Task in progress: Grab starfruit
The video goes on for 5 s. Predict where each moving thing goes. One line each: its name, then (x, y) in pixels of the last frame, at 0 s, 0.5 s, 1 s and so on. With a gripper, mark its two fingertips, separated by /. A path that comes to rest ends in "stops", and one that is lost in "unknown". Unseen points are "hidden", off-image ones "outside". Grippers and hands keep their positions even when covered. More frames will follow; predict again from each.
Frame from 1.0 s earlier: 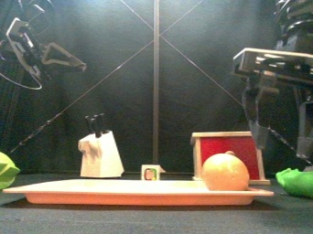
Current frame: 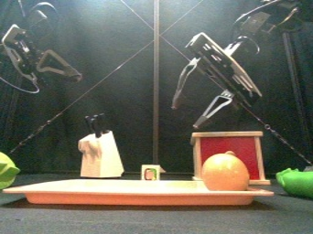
left gripper: (81, 77)/(79, 80) (68, 87)/(68, 97) (57, 75)/(56, 88) (42, 93)/(37, 95) (26, 96)/(19, 99) (21, 109)/(11, 115) (15, 124)/(7, 130) (10, 140)/(2, 144) (9, 157)/(4, 162) (18, 161)/(11, 166) (21, 164)/(14, 169)
right gripper: (174, 108)/(195, 127) (159, 96)/(176, 113) (159, 93)/(173, 110) (167, 95)/(181, 109) (169, 97)/(183, 110) (173, 99)/(187, 111) (174, 100)/(189, 113) (175, 101)/(190, 114) stops

